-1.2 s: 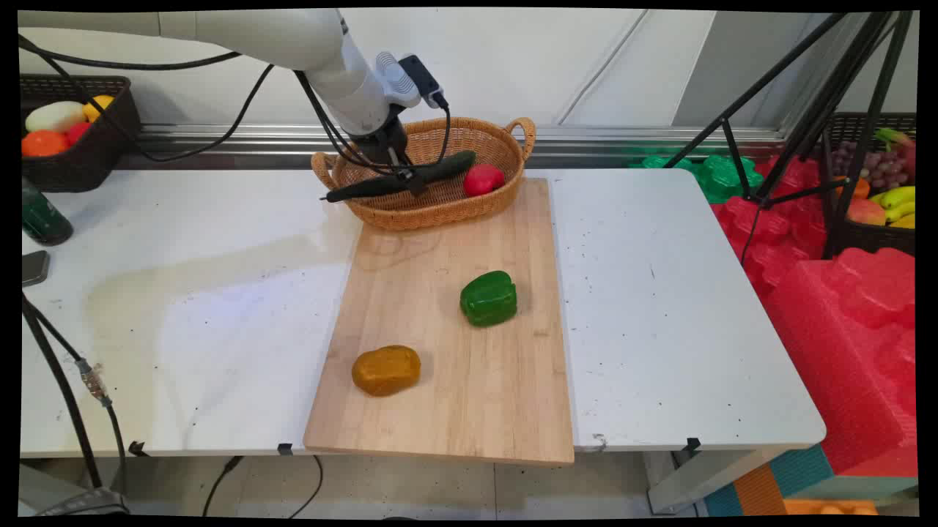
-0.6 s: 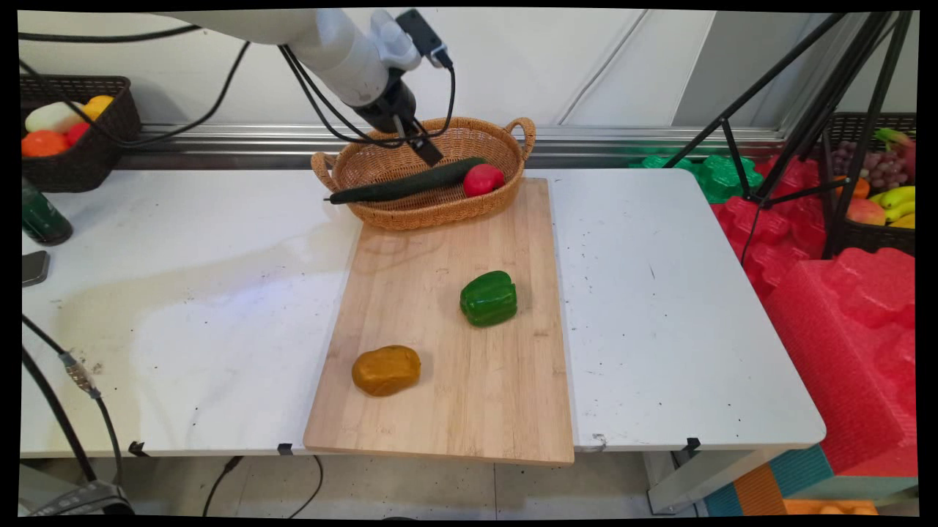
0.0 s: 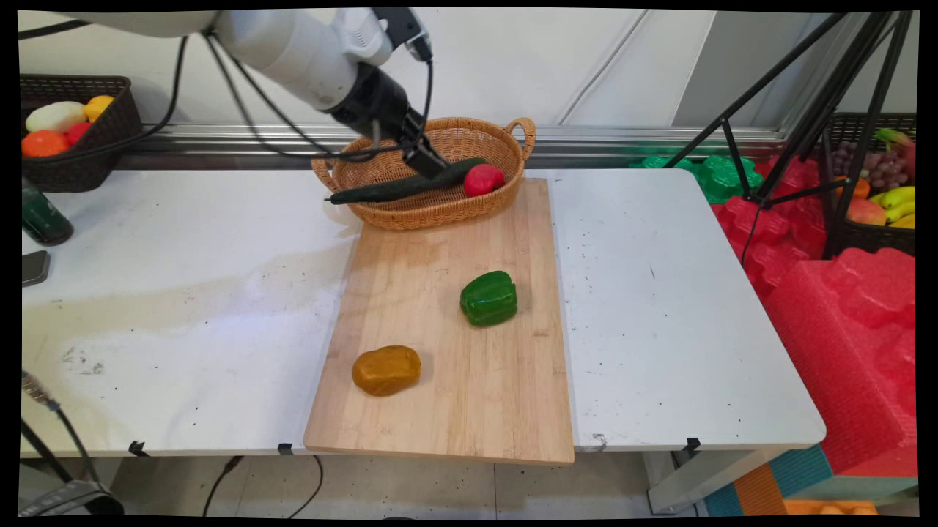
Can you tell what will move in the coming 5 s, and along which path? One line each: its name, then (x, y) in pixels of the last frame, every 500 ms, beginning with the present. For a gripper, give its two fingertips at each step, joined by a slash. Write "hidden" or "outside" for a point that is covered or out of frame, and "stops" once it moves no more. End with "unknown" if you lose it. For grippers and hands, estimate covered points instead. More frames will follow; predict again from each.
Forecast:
brown potato: (387, 370) (387, 370) (387, 370) (387, 370) (387, 370) (393, 352) (412, 297) (431, 242) (421, 168) (408, 97) (399, 108)
robot gripper: (438, 174)/(415, 126) (412, 260)/(397, 202) (387, 341)/(382, 275) (383, 385)/(379, 319) (392, 395)/(386, 338) (405, 374)/(396, 328) (423, 318)/(409, 275) (441, 263)/(423, 222) (434, 184)/(412, 150) (424, 109)/(399, 83) (413, 119)/(387, 97)

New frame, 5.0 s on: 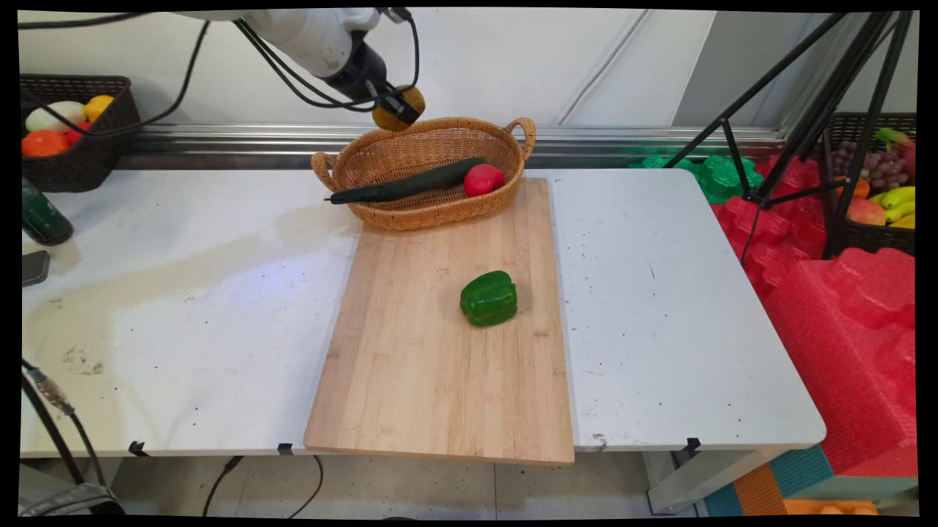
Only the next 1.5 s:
brown potato: (399, 108) (395, 127) (392, 146) (390, 158)
robot gripper: (413, 119)/(387, 97) (412, 137)/(385, 116) (410, 156)/(382, 135) (409, 168)/(381, 148)

